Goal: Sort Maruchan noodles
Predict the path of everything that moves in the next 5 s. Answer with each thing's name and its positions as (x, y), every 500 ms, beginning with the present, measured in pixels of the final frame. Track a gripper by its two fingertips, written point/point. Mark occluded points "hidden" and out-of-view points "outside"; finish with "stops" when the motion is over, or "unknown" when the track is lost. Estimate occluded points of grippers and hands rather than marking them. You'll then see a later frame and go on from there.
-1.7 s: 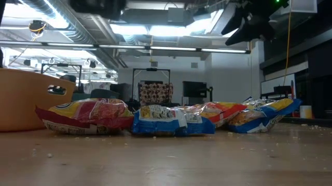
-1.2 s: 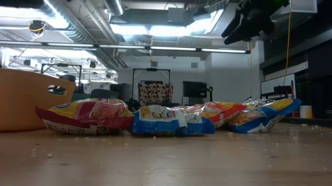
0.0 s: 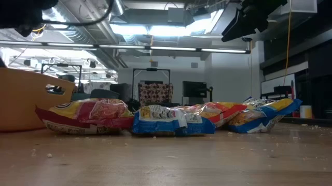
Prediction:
robot's left gripper: outside outside outside outside outside outside outside outside (113, 61)/(112, 39) (131, 82)/(133, 68) (141, 60)/(144, 47)
robot's right gripper: (222, 38)/(223, 33) (222, 39)/(224, 33) (223, 39)/(224, 34) (223, 39)/(224, 34) (223, 39)/(224, 34) (223, 39)/(224, 34) (223, 40)/(224, 34) (224, 40)/(224, 34) (222, 42)/(222, 39) (186, 43)/(185, 42) (140, 57)/(139, 46)

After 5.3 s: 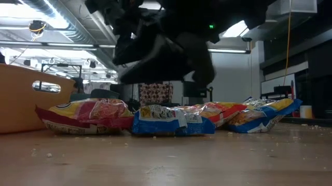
dark red Maruchan noodle packet: (87, 117) (87, 117) (87, 117) (84, 116) (87, 116) (93, 115) (99, 115) (105, 116) (108, 116) stops
blue Maruchan noodle packet: (173, 121) (173, 121) (173, 121) (169, 121) (169, 121) (167, 120) (170, 120) (178, 120) (183, 119) stops
robot's right gripper: (116, 74)/(113, 58) (100, 94)/(100, 72) (107, 124)/(102, 96) (97, 121)/(100, 94) (109, 131)/(109, 109) (112, 122)/(112, 119) (138, 106)/(138, 106) (160, 93)/(159, 90) (139, 98)/(137, 78) (132, 126)/(134, 105) (134, 121)/(136, 114)

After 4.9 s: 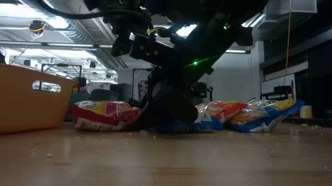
dark red Maruchan noodle packet: (108, 116) (109, 115) (117, 96) (156, 72) (168, 51) (159, 23) (152, 12) (164, 6) (180, 1) (177, 1) (167, 5)
robot's left gripper: (145, 58)/(150, 46) (144, 58)/(150, 46) (143, 52)/(148, 37) (152, 40)/(155, 22) (158, 22)/(157, 0) (158, 8)/outside outside outside outside outside (149, 6)/outside
robot's right gripper: (133, 123)/(136, 111) (135, 115)/(135, 115) (150, 68)/(150, 68) (169, 34)/(169, 34) (171, 13)/(171, 13) outside outside outside outside outside outside

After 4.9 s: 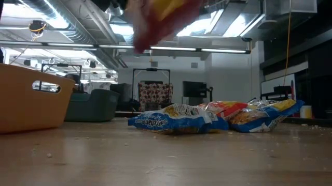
dark red Maruchan noodle packet: (167, 5) hidden hidden hidden hidden hidden hidden hidden hidden (3, 51) (5, 53)
robot's right gripper: outside outside outside (198, 1)/(195, 1) (197, 4)/(194, 5) outside/(179, 4) (179, 10)/(175, 12) (177, 10)/(173, 12) (177, 6)/(172, 10) outside/(172, 2) outside

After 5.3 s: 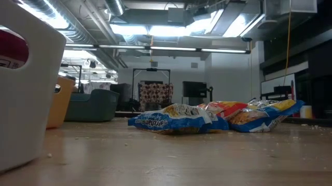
robot's right gripper: outside outside outside outside/(48, 16) outside (8, 48)/(56, 70) outside/(7, 61) outside outside (170, 29)/(165, 28) (209, 11)/(206, 11)

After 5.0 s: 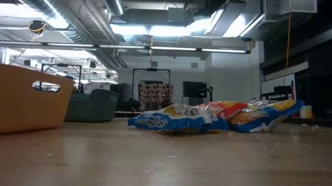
blue Maruchan noodle packet: (178, 119) (178, 119) (178, 119) (178, 119) (178, 119) (178, 119) (178, 119) (175, 118) (173, 98) (171, 78) (132, 34)
orange-red Maruchan noodle packet: (215, 113) (215, 113) (215, 113) (215, 113) (215, 113) (215, 113) (214, 113) (210, 113) (209, 114) stops
robot's left gripper: outside outside (165, 21)/(167, 9) (188, 57)/(188, 48) (180, 90)/(174, 90) (179, 90)/(168, 97) (178, 115)/(170, 130) (175, 117)/(173, 126) (176, 119)/(176, 119) (180, 51)/(180, 51) (136, 4)/(136, 4)
robot's right gripper: (209, 11)/(206, 11) outside/(232, 2) (238, 47)/(233, 52) (237, 69)/(229, 74) (237, 72)/(227, 77) (236, 72)/(227, 77) (236, 72)/(228, 78) (235, 71)/(228, 79) (235, 71)/(229, 79) (235, 72)/(229, 80) (235, 74)/(230, 82)

